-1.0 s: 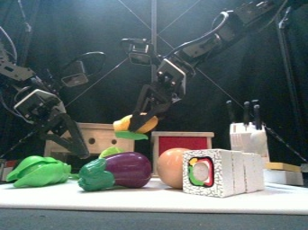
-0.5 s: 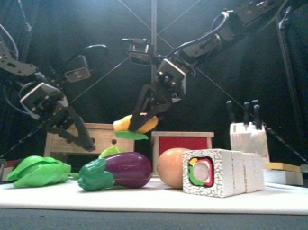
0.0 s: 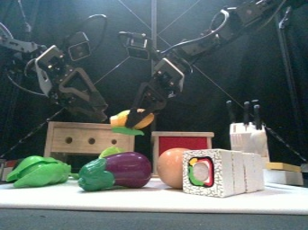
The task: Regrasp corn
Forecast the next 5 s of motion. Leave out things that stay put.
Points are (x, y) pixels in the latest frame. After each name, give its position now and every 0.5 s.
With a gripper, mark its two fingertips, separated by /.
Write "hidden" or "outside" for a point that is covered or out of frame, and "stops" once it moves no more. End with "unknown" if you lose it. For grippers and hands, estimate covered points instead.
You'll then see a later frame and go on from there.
yellow toy corn with green husk: (131, 121) (129, 118) (128, 118) (127, 118) (126, 118) (126, 118) (125, 118) (125, 116) (125, 115) (126, 103) (125, 99)
left gripper: (106, 107)/(104, 120) (107, 112)/(105, 125) (113, 112)/(107, 125) (117, 113)/(108, 124) (118, 116)/(109, 124) (118, 119)/(110, 123) (118, 120)/(111, 123) (118, 118)/(111, 121) (118, 116)/(111, 119) (120, 102)/(114, 105) (118, 96)/(113, 100)
right gripper: (128, 126)/(132, 118) (126, 124)/(131, 115) (124, 124)/(129, 115) (123, 125)/(128, 114) (122, 125)/(128, 114) (122, 125)/(127, 115) (122, 125)/(127, 114) (128, 118)/(130, 108) (133, 110)/(133, 102) (146, 102)/(140, 93) (146, 101)/(140, 88)

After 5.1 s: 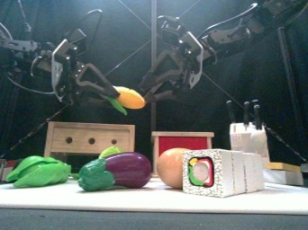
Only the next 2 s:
left gripper: (118, 95)/(112, 99) (114, 98)/(109, 102) (112, 99)/(108, 103) (110, 103)/(106, 106) (108, 106)/(105, 109)
right gripper: (146, 100)/(140, 87) (143, 95)/(139, 81) (141, 93)/(135, 79) (139, 94)/(131, 79) (137, 94)/(127, 78)

